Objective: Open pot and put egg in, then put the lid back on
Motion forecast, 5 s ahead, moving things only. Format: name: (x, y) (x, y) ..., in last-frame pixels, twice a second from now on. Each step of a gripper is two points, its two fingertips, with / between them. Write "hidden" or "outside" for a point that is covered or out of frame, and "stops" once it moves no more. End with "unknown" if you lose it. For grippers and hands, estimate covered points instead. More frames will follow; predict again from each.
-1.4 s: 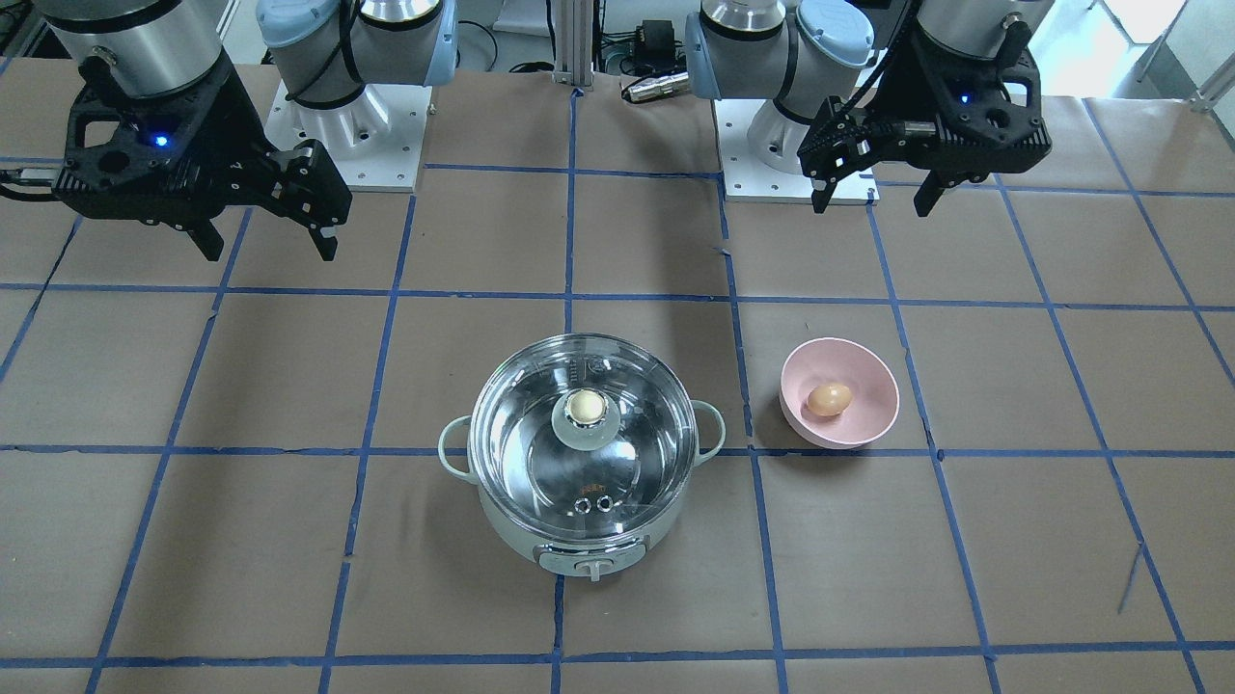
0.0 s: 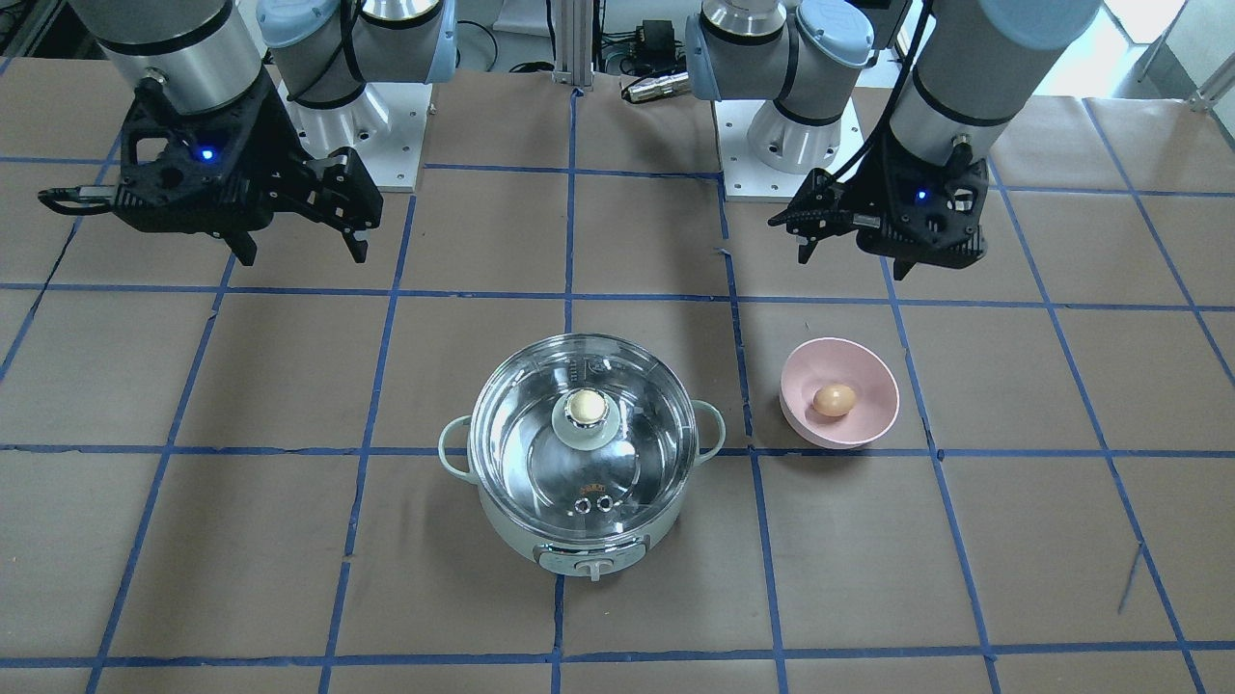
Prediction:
robot's left gripper: (892, 272)/(805, 258) (885, 338)/(806, 306) (898, 389)/(829, 350) (880, 407)/(820, 364) (869, 419)/(814, 373) (865, 421)/(813, 374) (863, 424)/(816, 373) (868, 422)/(825, 370) (862, 420)/(820, 368) (855, 427)/(816, 376) (846, 426)/(817, 389)
robot's right gripper: (357, 260)/(253, 261) (433, 283)/(337, 290) (498, 333)/(404, 338) (582, 390)/(491, 392) (629, 398)/(548, 401) (621, 413)/(543, 416) (612, 419)/(535, 421) (616, 418)/(540, 419) (612, 419)/(546, 421) (602, 421)/(557, 423) (600, 411)/(553, 413)

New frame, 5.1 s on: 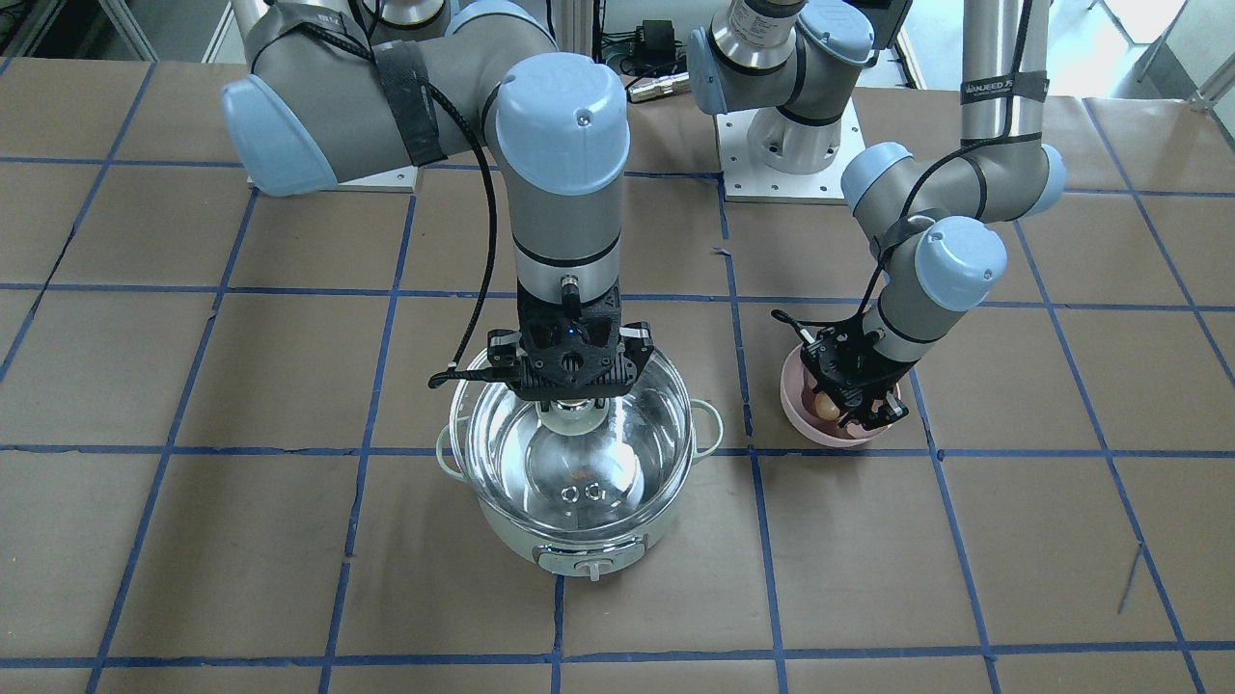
glass pot lid: (571, 426) (450, 363) (328, 299) (269, 268) (271, 267) (272, 266) (273, 262) (275, 260) (283, 265) (311, 286) (341, 308)
brown egg: (826, 405) (829, 405) (832, 405) (815, 404) (778, 402) (740, 401) (676, 416) (635, 435) (636, 455) stops
robot's left gripper: (842, 424)/(817, 392) (837, 423)/(816, 397) (838, 423)/(817, 397) (858, 417)/(833, 391) (849, 411)/(816, 388) (758, 414)/(719, 396) (680, 425)/(642, 411) (649, 438)/(610, 425) (671, 445)/(621, 430) (723, 431)/(649, 413) (888, 314)/(806, 305)
robot's right gripper: (591, 403)/(543, 405) (462, 336)/(408, 337) (314, 262)/(256, 259) (288, 246)/(230, 240) (290, 245)/(233, 240) (290, 246)/(233, 241) (291, 242)/(234, 237) (292, 241)/(235, 236) (294, 241)/(237, 236) (297, 242)/(240, 238) (364, 286)/(307, 284)

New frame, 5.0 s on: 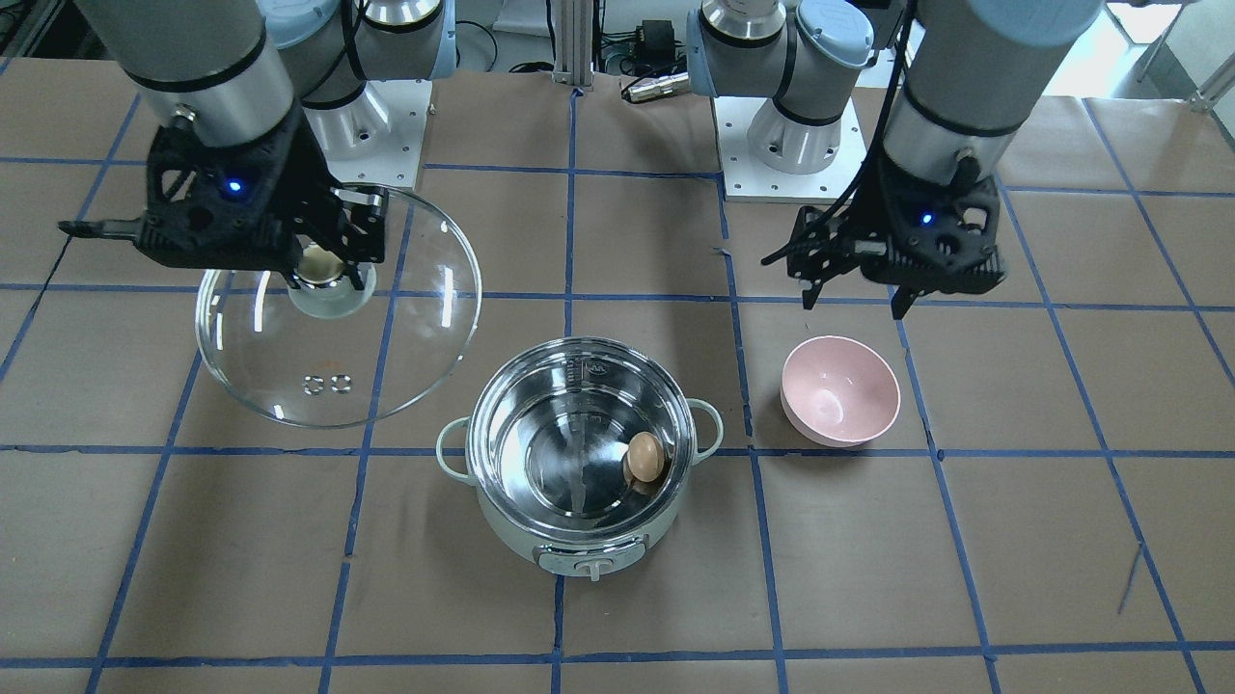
glass pot lid: (338, 307) (431, 350) (525, 393) (572, 416) (576, 421) (585, 426) (587, 429) stops
robot's left gripper: (885, 319)/(804, 310) (909, 234)/(828, 228) (900, 224)/(819, 220) (905, 219)/(815, 216) (907, 219)/(815, 216) (916, 208)/(823, 209) stops
robot's right gripper: (359, 283)/(302, 281) (516, 354)/(464, 353) (588, 389)/(540, 390) (594, 393)/(547, 395) (599, 400)/(552, 401) (607, 407)/(561, 408) (607, 409)/(562, 411) (607, 412)/(562, 414) (604, 413)/(559, 415) stops

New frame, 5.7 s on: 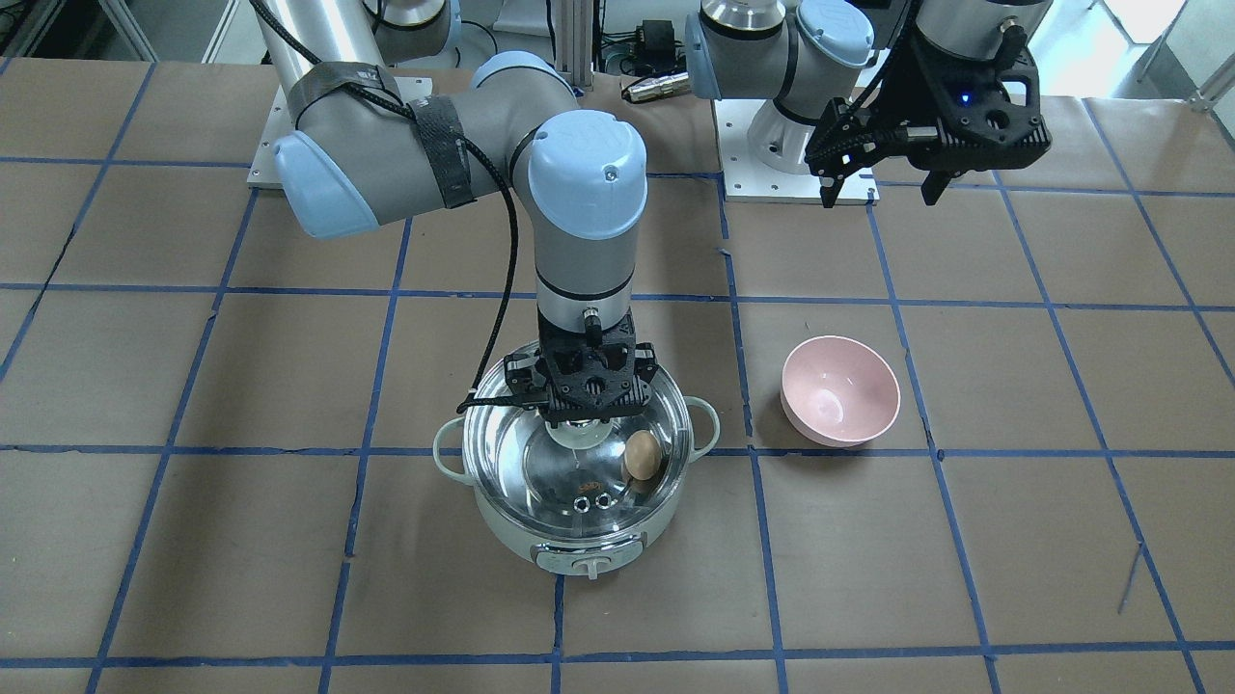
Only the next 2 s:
robot's right gripper: (599, 420)/(553, 424) (606, 406)/(520, 411) (473, 342)/(376, 336) (345, 271)/(243, 262) (344, 262)/(242, 255)

